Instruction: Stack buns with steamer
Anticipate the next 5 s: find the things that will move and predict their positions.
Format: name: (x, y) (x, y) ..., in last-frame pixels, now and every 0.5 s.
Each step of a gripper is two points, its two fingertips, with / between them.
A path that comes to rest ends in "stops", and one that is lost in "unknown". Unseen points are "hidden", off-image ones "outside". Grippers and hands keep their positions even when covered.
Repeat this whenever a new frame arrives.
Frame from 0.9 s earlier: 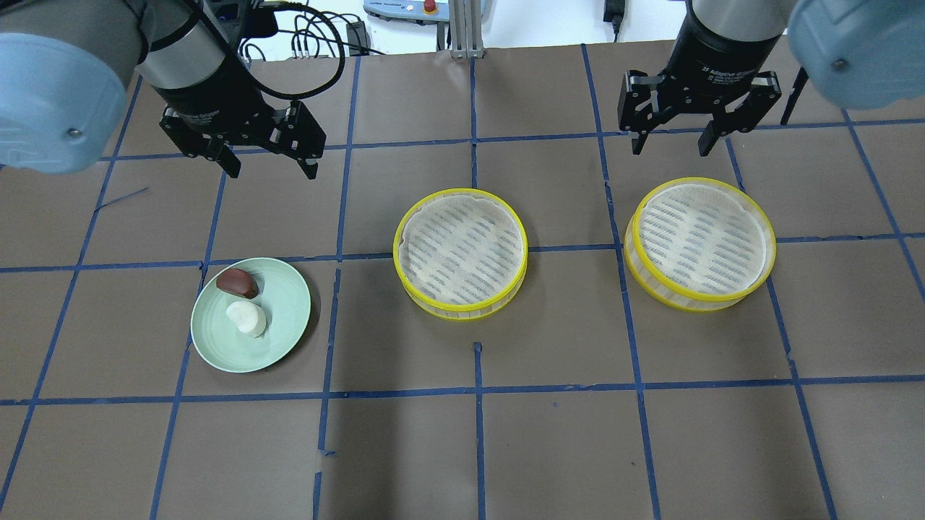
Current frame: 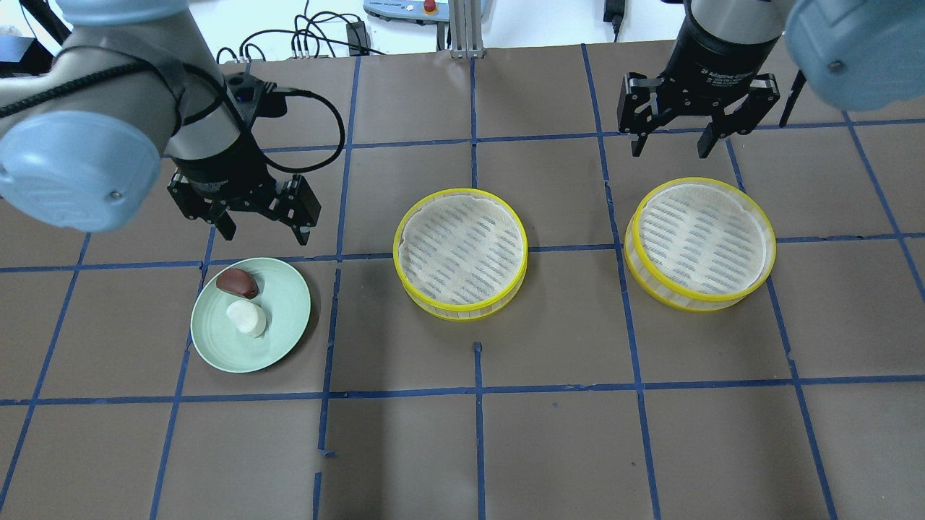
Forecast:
white bun: (247, 318) (247, 318) (247, 318) (248, 319) (253, 308) (321, 241) (390, 257) (439, 274) stops
yellow-rimmed steamer basket: (699, 243) (699, 243) (699, 243) (699, 243) (699, 243) (694, 240) (720, 207) (714, 185) (622, 195) (529, 204) (466, 215)
robot's left gripper: (237, 230)/(304, 235) (217, 284)/(279, 288) (227, 291)/(280, 294) (227, 309)/(272, 312) (245, 304)/(262, 305) (310, 235)/(315, 235) (401, 228)/(407, 227) (389, 238)/(438, 225) (320, 216)/(378, 215) (231, 258)/(283, 261) (228, 271)/(278, 274)
robot's right gripper: (637, 150)/(698, 152) (700, 159)/(759, 162) (749, 208)/(797, 207) (741, 235)/(783, 234) (744, 237)/(775, 237) (757, 236)/(762, 235) (788, 205)/(793, 205) (817, 172)/(823, 172) (712, 167)/(718, 167) (576, 189)/(580, 189) (531, 217)/(536, 218)

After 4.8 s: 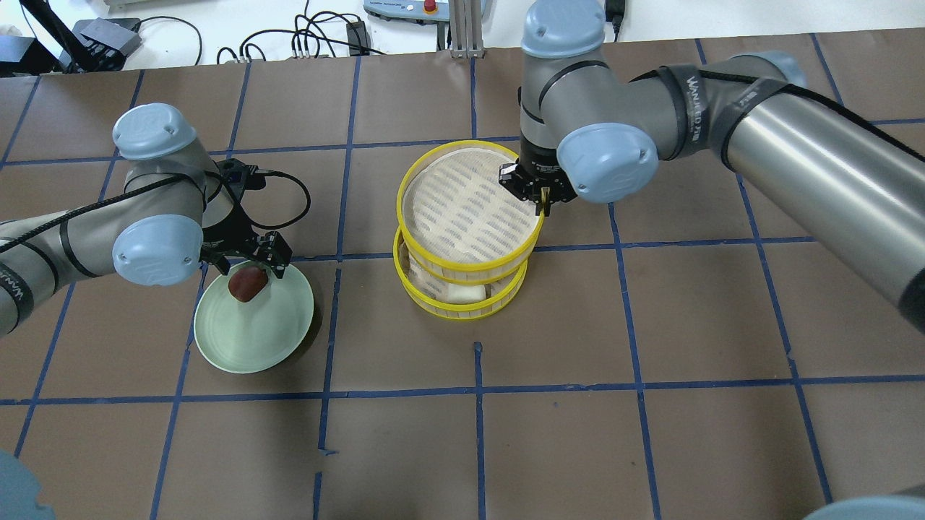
brown bun: (247, 283) (249, 281) (255, 274) (286, 239) (316, 204) (359, 175) (417, 190) (420, 223) (419, 231) stops
yellow-rimmed steamer basket: (468, 211) (462, 224) (457, 235) stops
robot's left gripper: (228, 270)/(279, 272) (223, 278)/(270, 282) (241, 270)/(258, 272) (256, 225)/(262, 225) (280, 174)/(285, 175) (351, 171)/(356, 171) (420, 187)/(436, 186) (403, 197)/(461, 192) (391, 180)/(451, 176) (265, 158)/(332, 150) (161, 160)/(240, 155)
robot's right gripper: (540, 210)/(545, 210) (527, 224)/(532, 224) (527, 235)/(531, 235) (522, 233)/(532, 233) (510, 211)/(558, 213) (583, 153)/(653, 162) (618, 154)/(694, 161) stops

